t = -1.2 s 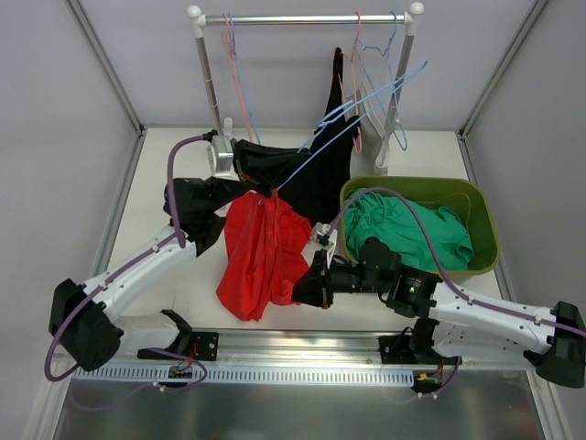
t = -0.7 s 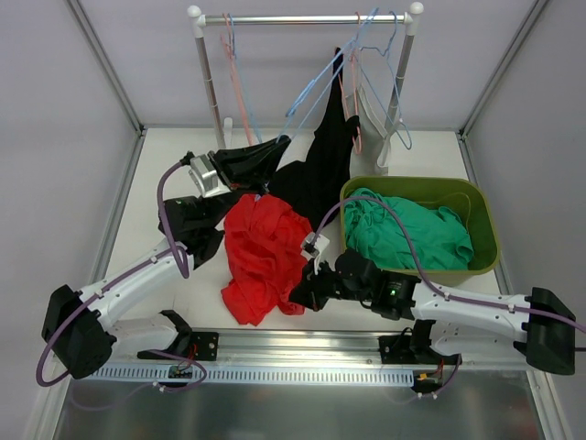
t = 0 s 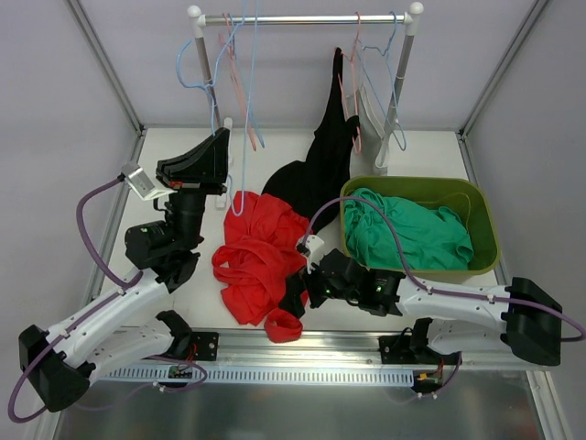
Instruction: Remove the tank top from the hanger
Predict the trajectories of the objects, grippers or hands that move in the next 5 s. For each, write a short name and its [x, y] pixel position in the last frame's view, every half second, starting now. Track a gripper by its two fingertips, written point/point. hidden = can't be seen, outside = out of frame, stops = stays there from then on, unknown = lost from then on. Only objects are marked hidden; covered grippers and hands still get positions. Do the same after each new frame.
red tank top: [263, 259] [263, 259] [263, 259] [263, 259] [263, 259] [262, 259] [261, 258] [283, 235] [360, 165] [429, 196] [415, 230]
light blue wire hanger: [230, 101] [255, 121] [259, 81] stops
robot's left gripper: [224, 127]/[225, 127] [253, 118]/[253, 117] [260, 76]/[261, 76] [260, 88]/[260, 88] [241, 87]/[272, 74] [167, 190]/[195, 190] [148, 244]/[182, 243] [149, 248]/[184, 247] stops
robot's right gripper: [279, 305]/[300, 286] [281, 301]/[303, 283] [288, 296]/[309, 278] [293, 296]/[314, 278] [288, 291]/[312, 273] [254, 280]/[276, 261] [261, 274]/[261, 273] [265, 219]/[266, 218] [355, 118]/[357, 116] [459, 152]/[461, 152] [411, 217]/[413, 218]

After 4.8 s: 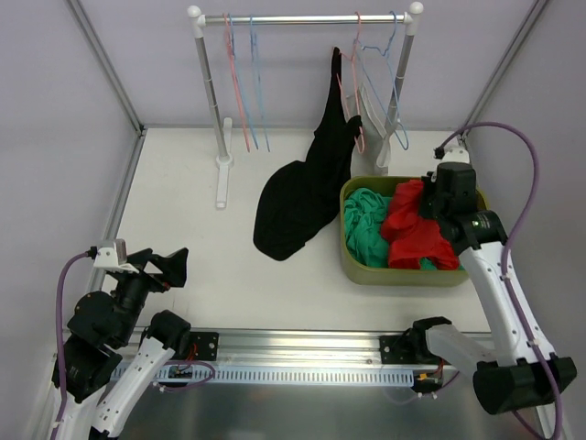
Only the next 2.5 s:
robot's left gripper: [150, 248]/[185, 248] [148, 248]/[183, 246] [139, 246]/[173, 230] [135, 242]/[171, 229] [142, 244]/[177, 233] [151, 244]/[186, 236]
robot's right gripper: [426, 201]/[428, 201] [391, 224]/[407, 234] [411, 202]/[445, 210] [416, 238]/[456, 238] [423, 243]/[464, 244] [419, 241]/[458, 241]

